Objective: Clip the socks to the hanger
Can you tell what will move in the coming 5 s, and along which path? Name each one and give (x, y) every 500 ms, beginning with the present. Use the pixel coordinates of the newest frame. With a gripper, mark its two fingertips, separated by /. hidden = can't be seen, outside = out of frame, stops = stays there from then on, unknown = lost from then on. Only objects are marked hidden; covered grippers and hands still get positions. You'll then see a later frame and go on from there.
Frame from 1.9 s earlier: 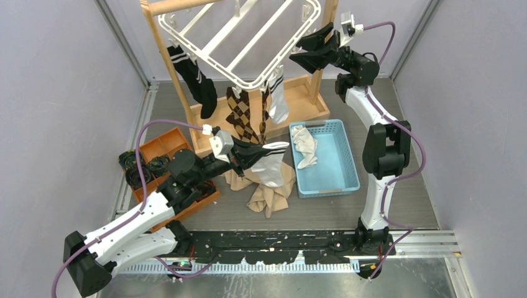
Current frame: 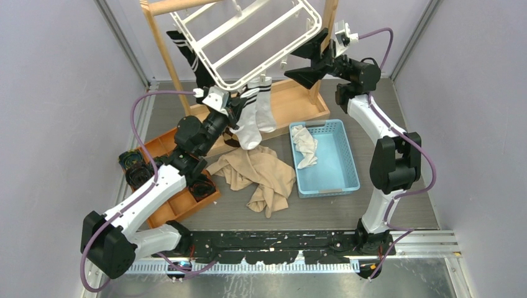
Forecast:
robot's left gripper: (244, 97)/(245, 97) (240, 94)/(241, 95) (237, 93)/(238, 94) stops

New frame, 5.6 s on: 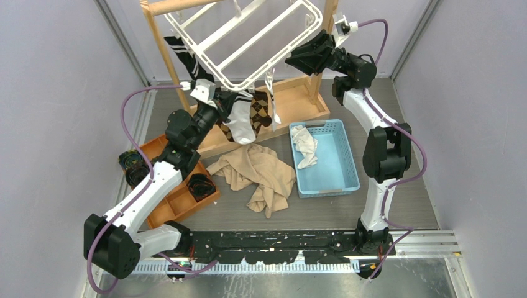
white sock with black stripes: (240, 119) (243, 126) (246, 135) (255, 131) (266, 126) (268, 122) (268, 118) (268, 116) (268, 115) (267, 114) (262, 114)
robot's left gripper: (235, 90)/(236, 91) (236, 93)/(237, 93) (239, 108)/(240, 109) (268, 114)/(269, 115) (270, 103)/(270, 103) (266, 96)/(267, 96) (265, 93)/(266, 93) (266, 90)/(266, 90) (265, 86)/(265, 86) (263, 85)/(264, 85) (260, 87)/(261, 87)
robot's right gripper: (285, 60)/(284, 54) (285, 58)/(285, 55) (284, 58)/(284, 56) (276, 64)/(276, 62) (271, 67)/(272, 65) (271, 68)/(271, 66) (270, 69)/(270, 67) (269, 69)/(270, 67) (268, 69)/(269, 67) (264, 80)/(266, 71) (265, 84)/(268, 72)

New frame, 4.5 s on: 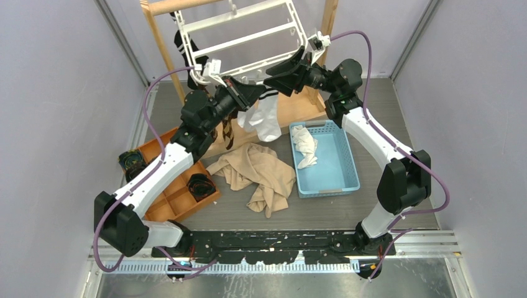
white sock with black stripes: (267, 114) (261, 114) (258, 113) (255, 113) stops
robot's right gripper: (264, 81)/(266, 71) (265, 85)/(268, 73) (281, 92)/(287, 74) (286, 92)/(293, 71) (278, 80)/(284, 58) (272, 83)/(279, 61) (268, 84)/(275, 63) (266, 78)/(272, 57) (265, 78)/(270, 58) (265, 76)/(268, 63) (265, 71)/(265, 67)

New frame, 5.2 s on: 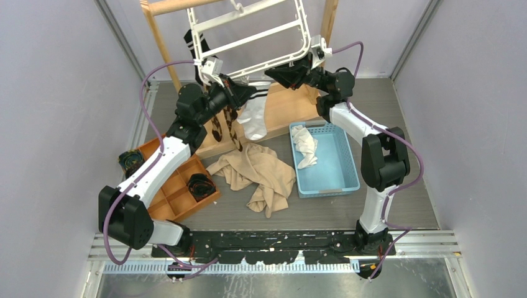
robot's right gripper: (265, 71)/(265, 67) (265, 75)/(266, 65) (262, 78)/(263, 64) (261, 78)/(261, 67) (261, 77)/(261, 70) (260, 76)/(260, 70) (260, 76)/(260, 70) (259, 76)/(259, 70) (259, 76)/(259, 70) (259, 79)/(259, 68) (261, 89)/(263, 68)

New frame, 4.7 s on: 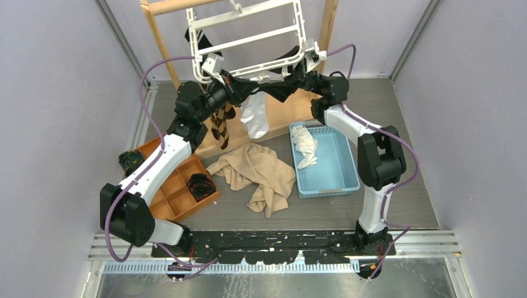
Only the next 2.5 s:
white sock with black stripes: (256, 109) (262, 105) (274, 103) (276, 99) (281, 93) (286, 94)
robot's left gripper: (255, 82)/(256, 82) (248, 83)/(255, 86) (236, 92)/(249, 97) (220, 132)/(234, 139) (211, 163)/(225, 166) (202, 159)/(218, 159)
robot's right gripper: (259, 86)/(260, 66) (270, 93)/(275, 72) (283, 110)/(291, 94) (304, 129)/(320, 117) (331, 129)/(351, 136) (353, 121)/(373, 137)

